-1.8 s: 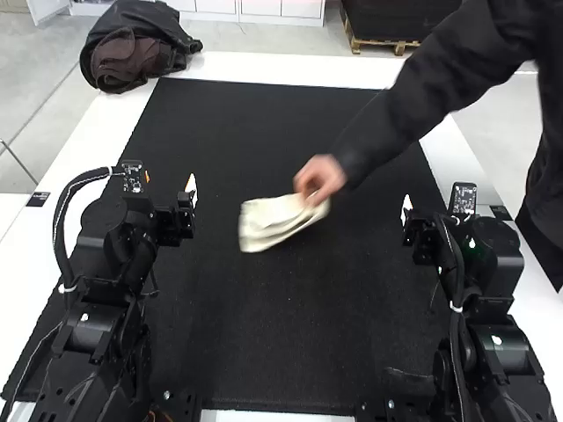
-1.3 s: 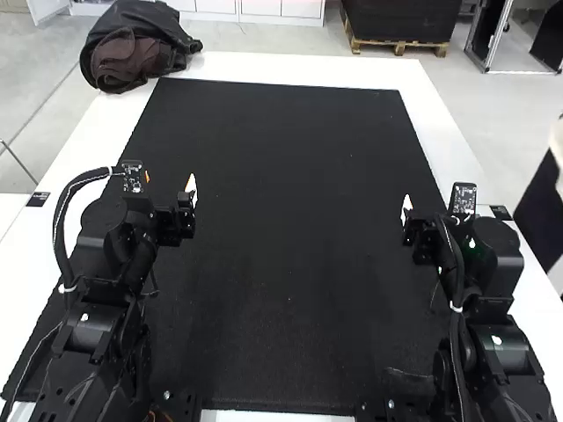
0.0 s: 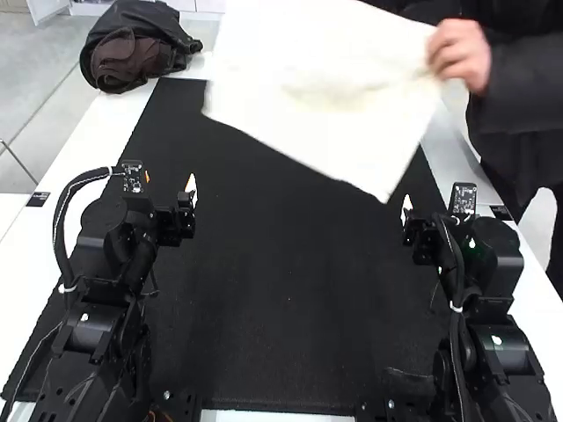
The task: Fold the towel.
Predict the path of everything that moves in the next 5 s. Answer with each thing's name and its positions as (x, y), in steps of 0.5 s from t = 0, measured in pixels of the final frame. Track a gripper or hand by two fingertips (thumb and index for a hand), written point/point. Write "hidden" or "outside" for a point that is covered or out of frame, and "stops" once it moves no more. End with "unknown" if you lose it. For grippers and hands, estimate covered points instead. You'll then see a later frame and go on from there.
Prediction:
cream towel: (324, 86) (289, 233) stops
hand on the left: outside (301, 162)/(282, 157) (431, 181)/(414, 181) outside outside outside outside outside outside outside outside
hand on the right: (430, 40)/(428, 58) (416, 156)/(418, 171) outside outside outside outside outside outside outside outside outside
robot's left gripper: (150, 181)/(192, 179) (150, 181)/(192, 179) (150, 181)/(192, 179) (150, 181)/(192, 179) (150, 181)/(192, 179) (148, 175)/(192, 180) (145, 163)/(191, 170) (94, 57)/(153, 59) (141, 78)/(184, 83) (166, 157)/(202, 162) (178, 181)/(211, 185)
robot's right gripper: (410, 197)/(454, 196) (410, 197)/(454, 196) (410, 197)/(454, 196) (410, 197)/(454, 196) (410, 197)/(454, 196) (412, 189)/(458, 186) (409, 193)/(455, 177) (451, 76)/(512, 67) (409, 85)/(446, 92) (384, 151)/(416, 154) (360, 177)/(390, 175)

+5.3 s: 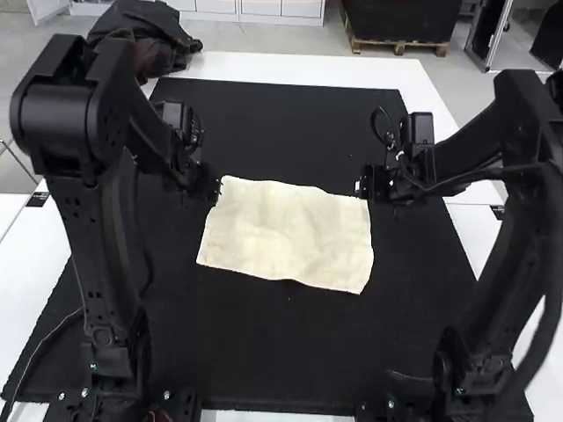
robot's left gripper: (187, 183)/(219, 186) (204, 184)/(234, 188) (197, 183)/(227, 184) (197, 189)/(226, 190) (201, 190)/(226, 191) (214, 191)/(214, 191) (199, 184)/(224, 184) (199, 169)/(227, 169) (205, 175)/(233, 176) (214, 191)/(223, 191) (218, 189)/(218, 189)
robot's right gripper: (359, 183)/(388, 181) (352, 191)/(380, 189) (350, 199)/(377, 196) (344, 203)/(372, 198) (346, 210)/(371, 204) (355, 205)/(355, 205) stops

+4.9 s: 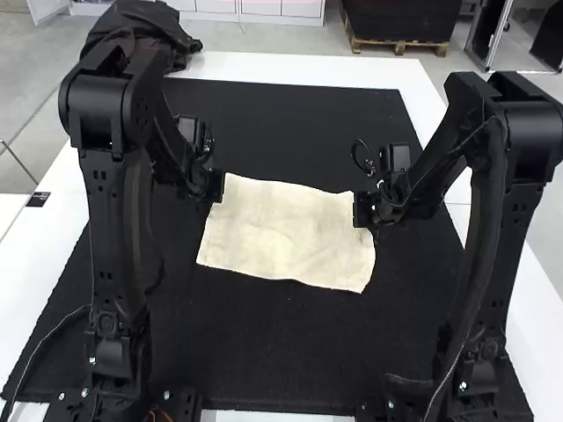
cream towel: (289, 232) (290, 232) (291, 231) (293, 230) (293, 235) (293, 246) (291, 254) stops
robot's left gripper: (218, 191)/(218, 191) (217, 172)/(217, 172) (218, 168)/(218, 168) (214, 175)/(214, 175) (210, 180)/(210, 180) (208, 204)/(208, 204) (206, 224)/(206, 224) (202, 234)/(208, 235) (170, 231)/(204, 232) (165, 225)/(199, 225) (164, 201)/(199, 201)
robot's right gripper: (357, 206)/(357, 206) (357, 205)/(357, 205) (367, 187)/(367, 187) (369, 196)/(369, 196) (373, 198)/(373, 198) (373, 224)/(373, 224) (373, 248)/(373, 248) (369, 257)/(378, 256) (370, 253)/(396, 250) (370, 251)/(397, 247) (367, 245)/(394, 244)

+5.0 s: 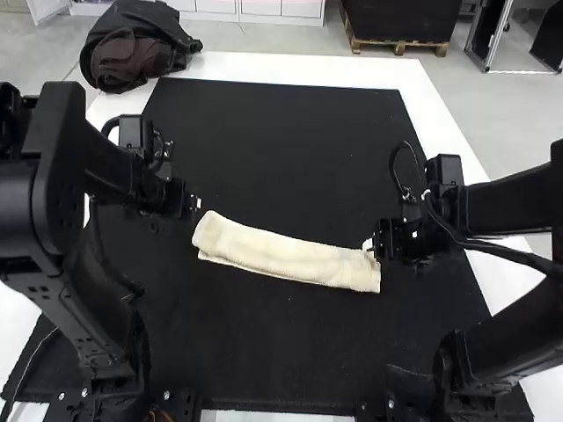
cream towel: (287, 256) (287, 256) (287, 256) (287, 256) (287, 256) (301, 244) (289, 236) (274, 233) (259, 234) (252, 238) (248, 241)
robot's left gripper: (164, 201)/(199, 201) (163, 191)/(198, 191) (163, 181)/(198, 179) (163, 182)/(198, 180) (163, 182)/(197, 180) (162, 177)/(197, 175) (161, 185)/(196, 183) (160, 184)/(196, 183) (160, 183)/(196, 181) (160, 179)/(195, 177) (158, 172)/(194, 170)
robot's right gripper: (367, 245)/(394, 244) (364, 254)/(393, 254) (359, 261)/(387, 260) (359, 260)/(384, 258) (368, 258)/(368, 258) (380, 222)/(380, 222) (342, 190)/(342, 190) (294, 186)/(294, 186) (256, 193)/(256, 193) (241, 202)/(241, 202) (225, 200)/(236, 195)

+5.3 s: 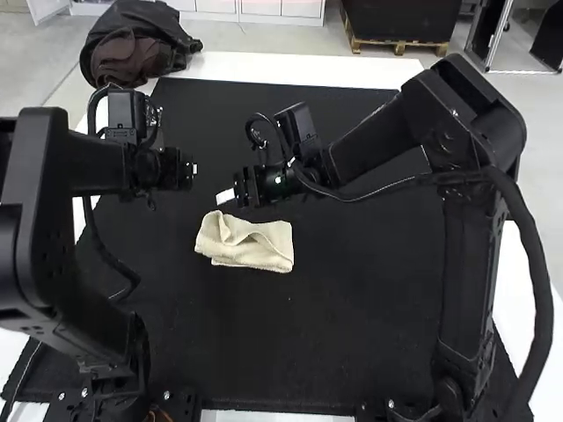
robot's right gripper: (219, 196)/(237, 189) (247, 185)/(247, 185) (264, 211)/(264, 211) (264, 232)/(264, 232) (247, 244)/(247, 244) (244, 243)/(244, 243) (245, 205)/(248, 203) (226, 226)/(233, 219) (223, 239)/(232, 230) (215, 229)/(225, 219) (214, 238)/(225, 227)

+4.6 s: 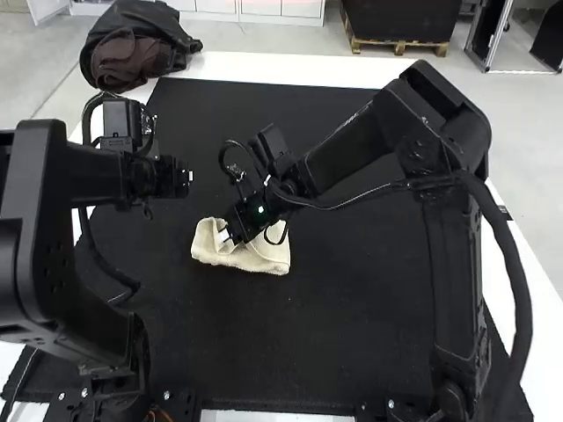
robot's right gripper: (216, 235)/(226, 224) (214, 242)/(224, 230) (218, 242)/(218, 242) (207, 225)/(207, 225) (199, 231)/(207, 222) (198, 232)/(211, 218) (224, 189)/(224, 189) (234, 213)/(234, 213) (230, 222)/(230, 222) (228, 236)/(228, 236) (228, 249)/(228, 249)

